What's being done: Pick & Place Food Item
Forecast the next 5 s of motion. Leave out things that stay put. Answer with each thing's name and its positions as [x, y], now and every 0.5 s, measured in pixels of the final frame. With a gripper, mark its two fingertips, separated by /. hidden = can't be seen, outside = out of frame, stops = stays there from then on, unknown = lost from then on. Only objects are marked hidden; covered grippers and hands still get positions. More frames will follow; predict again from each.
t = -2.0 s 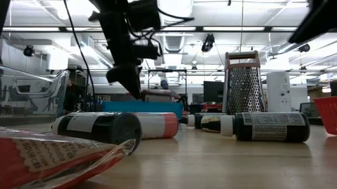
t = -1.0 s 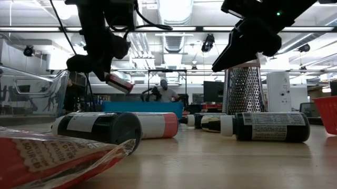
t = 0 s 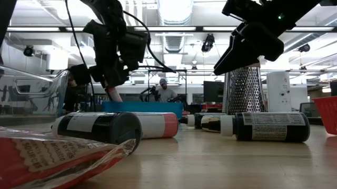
red food coloring bottle: [113, 94] [113, 97] [113, 99] [112, 102] hidden hidden hidden hidden hidden hidden hidden
robot's left gripper: [112, 84]/[106, 86] [115, 88]/[108, 89] [116, 92]/[109, 92] [116, 97]/[108, 97] [119, 94]/[107, 93] [129, 82]/[119, 86] [130, 55]/[123, 55] [123, 38]/[117, 34] [116, 38]/[114, 36] [114, 41]/[113, 40] [107, 38]/[106, 36]
robot's right gripper: [216, 73]/[216, 69] [216, 74]/[216, 70] [216, 73]/[216, 69] [216, 74]/[216, 70] [216, 74]/[216, 70] [219, 77]/[217, 74] [220, 84]/[215, 84] [214, 92]/[210, 93] [205, 102]/[200, 102] [194, 113]/[188, 114] [194, 119]/[188, 119]

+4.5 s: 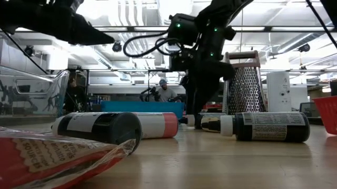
dark food coloring bottle: [205, 121] [208, 121] [211, 120] [214, 120] [215, 120] [212, 120] [207, 121] stops
robot's left gripper: [114, 41]/[113, 40] [107, 38]/[106, 36] [106, 37]/[105, 35] [106, 37]/[105, 35] [106, 37]/[105, 35] [106, 37]/[105, 35] [106, 37]/[105, 35] [106, 37]/[105, 35] [106, 40]/[105, 38] stops
robot's right gripper: [194, 113]/[188, 114] [194, 119]/[188, 119] [204, 121]/[196, 119] [207, 120]/[199, 119] [206, 122]/[200, 121] [195, 118]/[193, 117] [195, 112]/[195, 112] [201, 111]/[199, 111] [198, 98]/[192, 100] [191, 101]/[187, 103] [199, 124]/[195, 123]

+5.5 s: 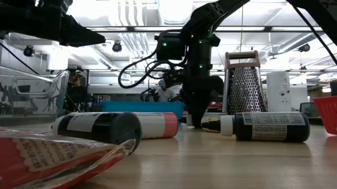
dark food coloring bottle: [205, 121] [179, 108] [153, 96] [147, 89] [155, 86] [168, 96] [172, 100] [172, 102] hidden hidden hidden
robot's left gripper: [106, 40]/[105, 39] [106, 41]/[105, 40] [104, 39]/[104, 38] [103, 39]/[102, 37] [103, 39]/[102, 38] [103, 41]/[102, 40] [103, 40]/[102, 39] [103, 40]/[102, 39] [103, 41]/[102, 40] [103, 42]/[102, 41] [102, 48]/[101, 47]
robot's right gripper: [195, 126]/[192, 125] [181, 122]/[179, 122] [140, 91]/[141, 92] [132, 79]/[134, 80] [147, 75]/[150, 76] [160, 87]/[164, 88] [164, 91]/[168, 93] [163, 94]/[167, 96] [161, 95]/[164, 96] [163, 101]/[166, 102] [162, 102]/[167, 103]

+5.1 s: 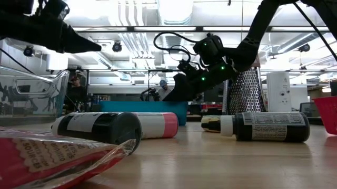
robot's left gripper: [101, 48]/[101, 48] [102, 43]/[102, 42] [106, 40]/[101, 37] [112, 48]/[107, 46] [112, 48]/[107, 46] [110, 52]/[105, 49] stops
robot's right gripper: [162, 102]/[167, 103] [161, 79]/[164, 81] [168, 70]/[167, 73] [197, 69]/[187, 74] [223, 69]/[211, 73] [249, 63]/[231, 71] [276, 88]/[250, 96] [244, 108]/[228, 110] [233, 119]/[220, 120] stops

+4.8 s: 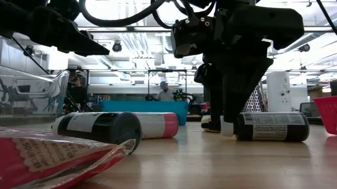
dark food coloring bottle: [260, 127] [260, 127] [263, 126] [248, 108] [208, 74] [156, 50] [155, 68] [170, 76] [169, 72] [169, 74] [169, 76]
robot's left gripper: [110, 52]/[104, 50] [110, 52]/[104, 50] [110, 52]/[104, 50] [110, 52]/[104, 50] [110, 53]/[104, 51] [110, 53]/[104, 51] [110, 53]/[104, 51] [110, 50]/[105, 48] [132, 40]/[133, 37] [151, 49]/[152, 45] [164, 59]/[165, 56]
robot's right gripper: [231, 119]/[219, 121] [234, 124]/[221, 124] [236, 132]/[227, 131] [234, 129]/[227, 129] [174, 46]/[172, 50] [127, 28]/[129, 29] [149, 49]/[151, 50] [165, 64]/[167, 67] [164, 57]/[166, 59] [164, 55]/[165, 57] [164, 59]/[165, 61]

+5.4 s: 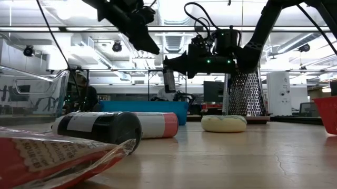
dark food coloring bottle: [169, 77] [168, 77] [168, 78] [168, 77] [168, 78] [167, 79] [167, 79] [165, 83] [161, 92] [159, 98] [154, 106]
robot's left gripper: [159, 54]/[158, 51] [165, 60]/[164, 57] [165, 60]/[163, 57] [166, 62]/[165, 60] [167, 61]/[167, 60] [166, 61]/[165, 60] [165, 61]/[165, 61] [165, 61]/[165, 61] [161, 72]/[161, 72] [157, 82]/[157, 82] [155, 87]/[155, 87]
robot's right gripper: [163, 63]/[164, 64] [162, 63]/[162, 64] [162, 63]/[163, 65] [162, 62]/[162, 64] [162, 62]/[162, 64] [161, 63]/[162, 65] [161, 64]/[162, 65] [161, 63]/[162, 65] [161, 61]/[163, 66] [168, 69]/[172, 73] [168, 69]/[172, 73]

